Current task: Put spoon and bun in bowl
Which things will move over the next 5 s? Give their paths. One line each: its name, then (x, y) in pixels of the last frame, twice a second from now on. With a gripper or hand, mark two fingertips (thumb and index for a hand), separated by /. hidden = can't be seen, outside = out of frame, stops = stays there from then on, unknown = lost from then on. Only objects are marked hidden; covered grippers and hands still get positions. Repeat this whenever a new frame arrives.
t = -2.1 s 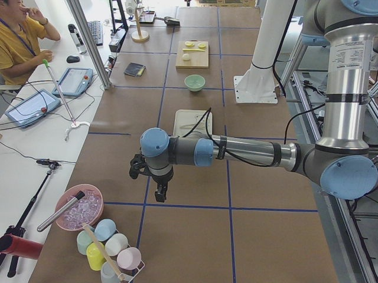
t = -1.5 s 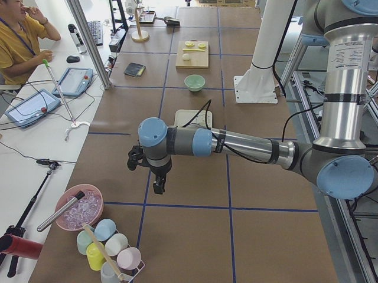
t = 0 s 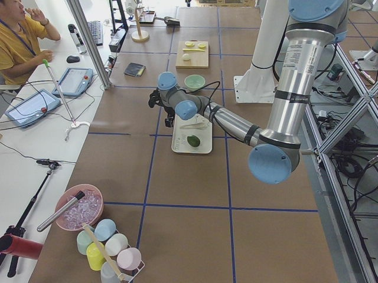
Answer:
white spoon: (194, 126) (194, 126) (194, 126) (194, 126) (194, 126) (193, 109) (192, 90) (191, 84) (190, 84) (190, 83) hidden
human hand on the right: (30, 14)/(25, 9) (29, 14)/(24, 9) (26, 16)/(22, 12) (24, 18)/(19, 15) stops
robot's left gripper: (172, 126)/(177, 113) (181, 125)/(183, 114) (184, 129)/(186, 119) (185, 131)/(186, 122) (186, 130)/(186, 125) (185, 122)/(185, 121) (184, 94)/(184, 93) (186, 76)/(186, 75) (183, 75)/(183, 75) (183, 83)/(183, 79) (180, 92)/(182, 81)
robot's right gripper: (191, 8)/(188, 4) (191, 9)/(188, 5) (191, 9)/(188, 5) (191, 9)/(188, 5) (191, 9)/(188, 5) (191, 9)/(188, 5) (191, 9)/(188, 5) (191, 10)/(189, 7) (190, 13)/(188, 10) (190, 19)/(188, 16) (189, 33)/(188, 31)

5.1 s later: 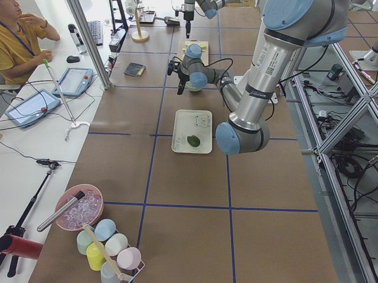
human hand on the right: (22, 19)/(18, 17) (22, 19)/(18, 17) (23, 19)/(19, 16) (23, 19)/(19, 16) (23, 19)/(19, 17) (23, 21)/(18, 19) (25, 17)/(21, 14) (27, 15)/(23, 10) (28, 14)/(25, 10) stops
robot's left gripper: (179, 93)/(182, 82) (179, 96)/(181, 85) (179, 97)/(181, 86) (179, 97)/(181, 86) (179, 98)/(181, 86) (179, 99)/(181, 88) (179, 100)/(181, 89) (179, 100)/(181, 89) (179, 100)/(182, 89) (178, 100)/(181, 89) (174, 101)/(177, 89)
robot's right gripper: (189, 36)/(188, 34) (188, 50)/(188, 46) (186, 55)/(186, 50) (189, 58)/(188, 53) (189, 60)/(189, 55) (189, 60)/(188, 55) (188, 61)/(187, 56) (187, 61)/(187, 57) (184, 61)/(184, 59) (183, 65)/(184, 63) (190, 74)/(191, 72)

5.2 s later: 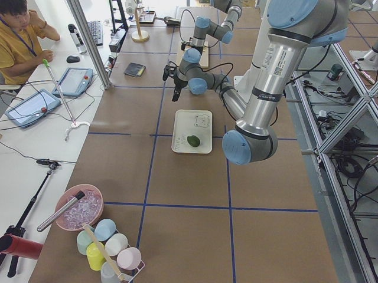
robot's left gripper: (173, 101)/(176, 89) (173, 101)/(176, 89) (173, 103)/(176, 91) (166, 111)/(171, 100) (152, 127)/(161, 115) (133, 155)/(148, 143) (148, 179)/(160, 162) (161, 193)/(170, 174) (154, 189)/(165, 170) (161, 193)/(170, 174) (165, 197)/(171, 176)
robot's right gripper: (192, 76)/(193, 74) (195, 79)/(196, 77) (195, 78)/(196, 74) (188, 63)/(189, 59) (184, 39)/(183, 35) (183, 20)/(181, 15) (188, 10)/(186, 5) (193, 10)/(191, 7) (192, 10)/(191, 7) (189, 9)/(189, 5) (187, 9)/(187, 5)

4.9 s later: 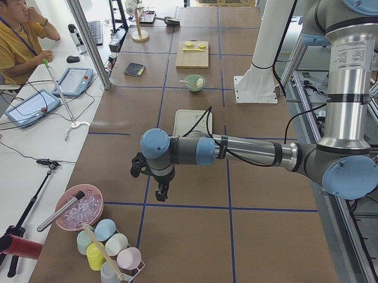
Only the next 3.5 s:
robot's left gripper: (165, 196)/(171, 176) (166, 197)/(170, 176) (167, 197)/(170, 176) (165, 196)/(169, 175) (164, 197)/(167, 176) (163, 197)/(167, 176) (162, 196)/(167, 175) (159, 193)/(163, 172)

